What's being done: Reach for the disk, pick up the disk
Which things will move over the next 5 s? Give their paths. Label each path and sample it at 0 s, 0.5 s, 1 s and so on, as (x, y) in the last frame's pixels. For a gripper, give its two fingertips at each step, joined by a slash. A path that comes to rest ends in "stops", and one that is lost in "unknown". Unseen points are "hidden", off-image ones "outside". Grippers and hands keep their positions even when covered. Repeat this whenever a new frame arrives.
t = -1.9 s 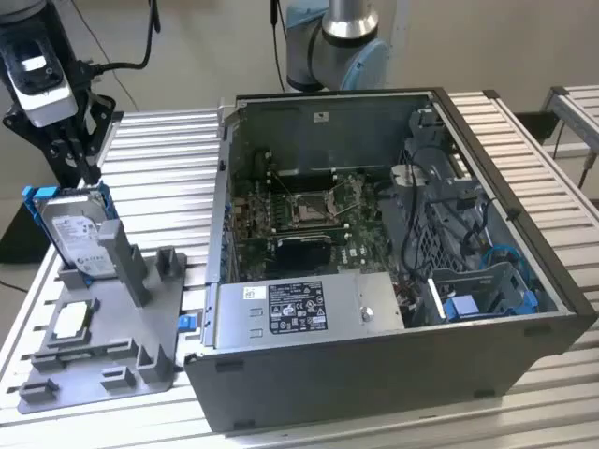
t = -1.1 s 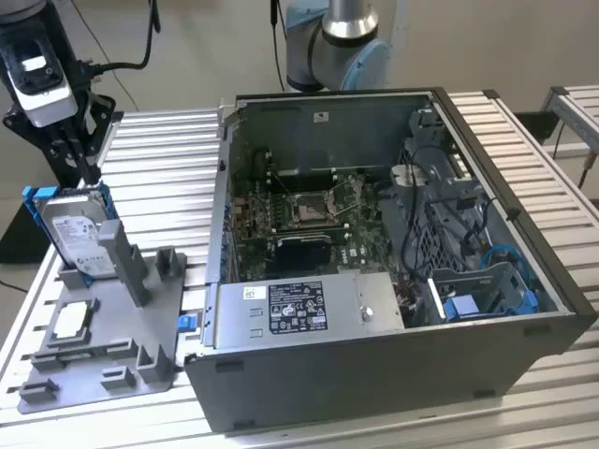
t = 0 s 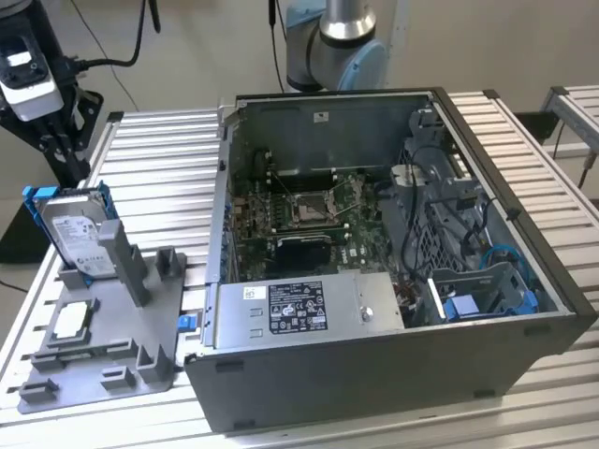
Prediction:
black two-finger gripper: (78, 181)/(84, 179) (64, 182)/(71, 180) (53, 183)/(60, 181) (46, 184)/(53, 182) (39, 185)/(46, 183) stops

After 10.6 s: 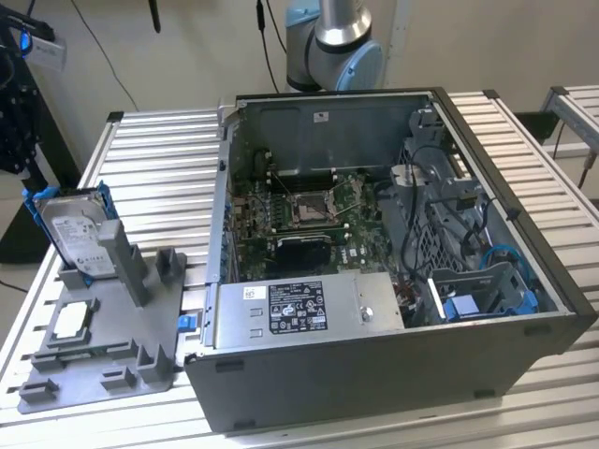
black two-finger gripper: (37, 190)/(40, 185) (36, 193)/(42, 184) (35, 201)/(47, 182) (36, 210)/(53, 182) (40, 217)/(57, 189) (45, 223)/(61, 195) (48, 228)/(64, 200) (52, 233)/(67, 204) (55, 237)/(70, 209) (58, 241)/(73, 213) (60, 244)/(74, 216)

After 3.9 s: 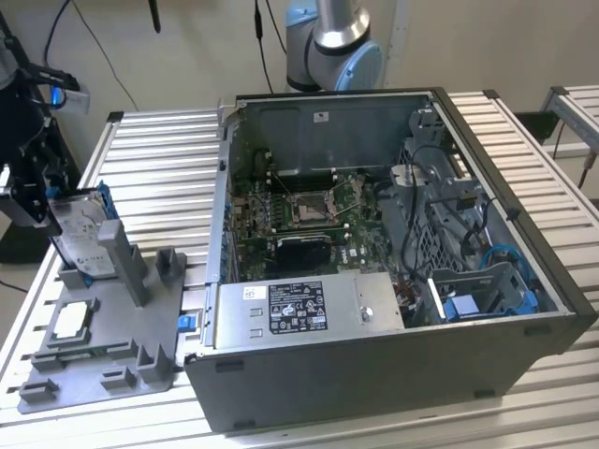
hard disk in blue caddy: (82, 234) (82, 234) (82, 234) (82, 234) (82, 234) (82, 234) (82, 234) (82, 234) (82, 233) (78, 225) (74, 217)
black two-finger gripper: (54, 236)/(69, 208) (58, 240)/(72, 212) (60, 244)/(74, 216) (61, 245)/(75, 217) (62, 247)/(76, 219) (62, 247)/(76, 219) (62, 246)/(75, 220) (64, 243)/(73, 225) (66, 240)/(71, 229) (60, 232)/(66, 221) (55, 224)/(61, 212)

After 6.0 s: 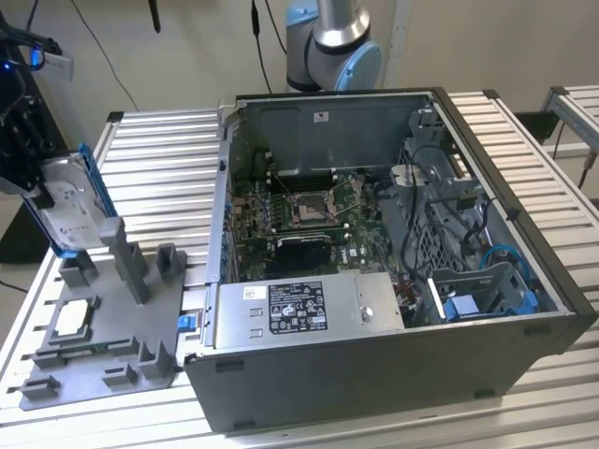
hard disk in blue caddy: (66, 201) (58, 189) (52, 175) (45, 161) (39, 148) (33, 137) (29, 127) (25, 119) (22, 111) (19, 102) (16, 92)
black two-finger gripper: (45, 207)/(51, 195) (37, 193)/(44, 182) (29, 180)/(36, 168) (21, 166)/(28, 155) (14, 152)/(21, 142) (7, 141)/(15, 130) (3, 131)/(10, 120) (0, 123)/(7, 112) outside outside outside

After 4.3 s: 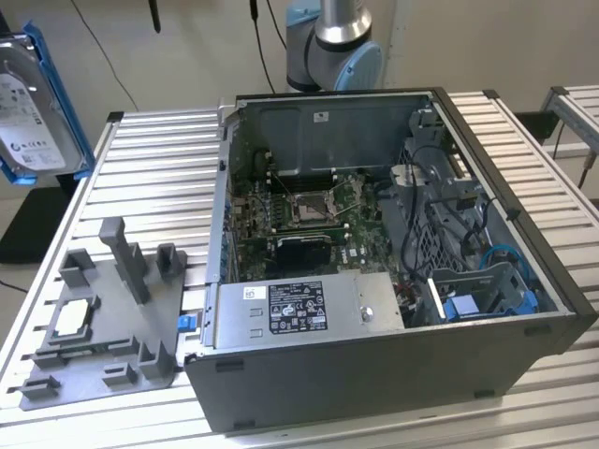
hard disk in blue caddy: (21, 106) (17, 96) (15, 84) (13, 73) (11, 64) (12, 61) (17, 59) (27, 56) (34, 55) (41, 54) (48, 53)

